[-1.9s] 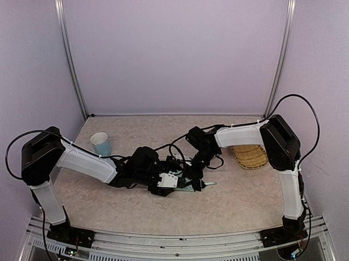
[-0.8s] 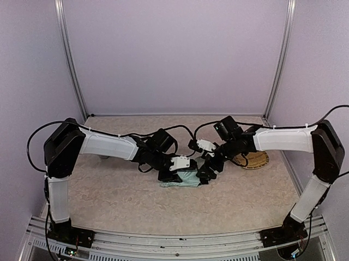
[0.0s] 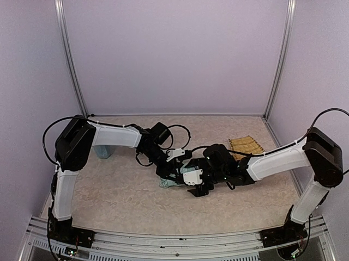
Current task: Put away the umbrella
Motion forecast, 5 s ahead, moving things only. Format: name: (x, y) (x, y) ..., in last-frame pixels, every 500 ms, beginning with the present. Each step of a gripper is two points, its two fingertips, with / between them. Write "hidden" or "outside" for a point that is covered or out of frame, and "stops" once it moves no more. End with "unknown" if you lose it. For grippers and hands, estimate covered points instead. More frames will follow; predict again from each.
mint green and black folding umbrella: (185, 176) (184, 178) (182, 178) (180, 177) (180, 178) (181, 182) (183, 184) (188, 182) (191, 178) (184, 164) (173, 141)
robot's left gripper: (178, 176)/(179, 183) (177, 178)/(177, 183) (175, 173)/(176, 184) (162, 163)/(165, 177) (149, 150)/(153, 172) (164, 167)/(164, 191) (174, 177)/(171, 195) (177, 182)/(176, 185) (182, 179)/(181, 184) (171, 170)/(171, 175) (159, 137)/(162, 142)
robot's right gripper: (189, 190)/(187, 167) (186, 184)/(184, 166) (186, 180)/(184, 171) (183, 182)/(182, 173) (185, 185)/(185, 177) (185, 191)/(185, 186) (184, 190)/(185, 186) (186, 188)/(189, 176) (193, 175)/(198, 156) (203, 159)/(214, 140) (206, 155)/(215, 141)

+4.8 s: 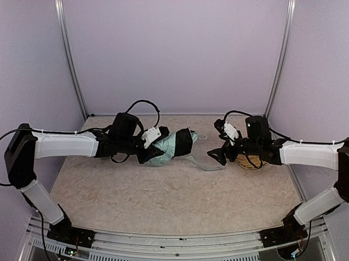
mint green and black folding umbrella: (173, 146) (173, 131) (174, 129) (174, 132) (174, 134) (171, 128) (165, 125) (174, 127) (184, 144) (189, 164) (185, 182)
robot's left gripper: (161, 148)/(163, 153) (160, 133)/(163, 138) (162, 132)/(164, 137) (161, 134)/(162, 140) (160, 134)/(161, 140) (157, 130)/(159, 135) (151, 125)/(154, 129) (158, 125)/(161, 130) (175, 151)/(174, 157) (177, 167)/(176, 171) (176, 183)/(175, 185)
robot's right gripper: (208, 153)/(220, 137) (198, 161)/(202, 149) (193, 164)/(195, 150) (198, 171)/(194, 157) (198, 171)/(194, 163) (193, 173)/(193, 173) (190, 178)/(190, 178) (188, 178)/(188, 178) (177, 126)/(177, 126) (184, 140)/(184, 140) (181, 162)/(181, 162)

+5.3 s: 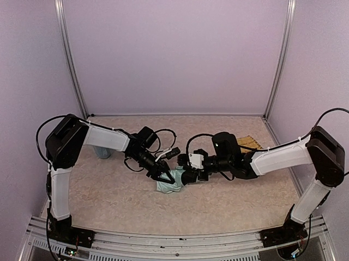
mint green and black folding umbrella: (181, 179) (181, 176) (181, 175) (184, 172) (186, 168) (186, 167) (186, 167) (186, 167) (186, 167) (186, 165) (183, 160)
robot's left gripper: (173, 179)/(173, 181) (169, 174)/(171, 177) (170, 174)/(171, 177) (175, 171)/(177, 175) (176, 167)/(178, 171) (176, 167)/(178, 171) (177, 167)/(178, 171) (177, 167)/(178, 171) (176, 167)/(178, 171) (176, 166)/(178, 169) (174, 159)/(176, 161)
robot's right gripper: (178, 169)/(178, 169) (181, 182)/(181, 181) (180, 183)/(180, 183) (182, 187)/(183, 183) (189, 198)/(189, 190) (192, 194)/(193, 186) (201, 162)/(205, 159) (196, 178)/(200, 178) (197, 182)/(197, 182) (210, 146)/(210, 146) (192, 161)/(192, 161)

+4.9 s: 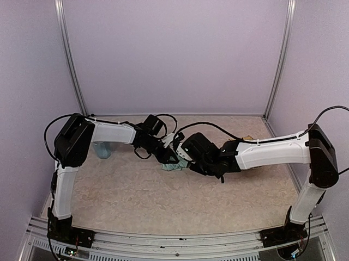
mint green and black folding umbrella: (183, 160) (182, 159) (181, 156) (181, 154) (181, 152) (181, 151) (181, 151) (181, 151) (181, 151) (179, 151) (177, 144)
robot's left gripper: (174, 159)/(176, 162) (173, 160)/(175, 162) (172, 158)/(175, 161) (169, 153)/(172, 156) (169, 153)/(172, 156) (169, 153)/(172, 156) (169, 153)/(172, 156) (169, 153)/(172, 156) (169, 153)/(172, 156) (169, 152)/(171, 156) (168, 150)/(170, 152)
robot's right gripper: (198, 155)/(198, 155) (190, 180)/(190, 180) (188, 178)/(191, 174) (191, 187)/(195, 179) (198, 158)/(203, 155) (187, 144)/(191, 143) (183, 149)/(186, 148) (183, 151)/(184, 151) (179, 160)/(180, 159) (180, 160)/(180, 160) (180, 164)/(180, 164)

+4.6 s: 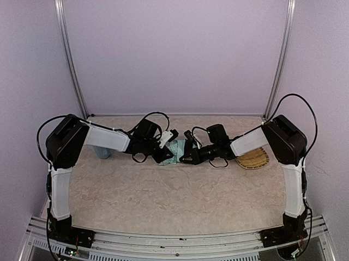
mint green and black folding umbrella: (179, 151) (177, 142) (175, 134) (174, 123) (176, 110) (183, 115) (183, 133) (191, 160) (198, 178) (204, 170) (206, 172)
robot's left gripper: (168, 152)/(171, 155) (165, 149)/(167, 150) (162, 147)/(164, 148) (163, 125)/(164, 126) (166, 118)/(164, 120) (174, 123)/(173, 127) (171, 135)/(168, 142) (178, 152)/(174, 159) (181, 173)/(178, 180) (187, 168)/(185, 175) (191, 169)/(189, 175)
robot's right gripper: (180, 160)/(180, 160) (180, 165)/(180, 165) (183, 167)/(183, 167) (184, 144)/(184, 144) (188, 119)/(188, 119) (190, 117)/(190, 117) (196, 131)/(196, 131) (189, 141)/(189, 141) (191, 165)/(191, 165) (201, 153)/(201, 153) (202, 159)/(202, 159)

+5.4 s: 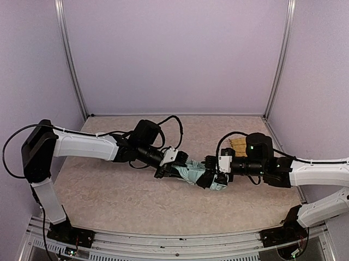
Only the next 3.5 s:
mint green and black folding umbrella: (200, 175) (195, 183) (190, 188) (189, 189) (190, 186) (189, 181) stops
robot's left gripper: (188, 171)/(186, 177) (185, 180)/(182, 184) (182, 188)/(180, 192) (181, 188)/(180, 192) (180, 184)/(179, 188) (173, 171)/(174, 190) (166, 147)/(171, 169) (131, 120)/(148, 135)
robot's right gripper: (202, 164)/(202, 163) (194, 174)/(194, 174) (191, 183)/(191, 182) (188, 178)/(188, 173) (212, 139)/(215, 134) (200, 150)/(207, 132) (193, 160)/(198, 139) (209, 136)/(221, 124)

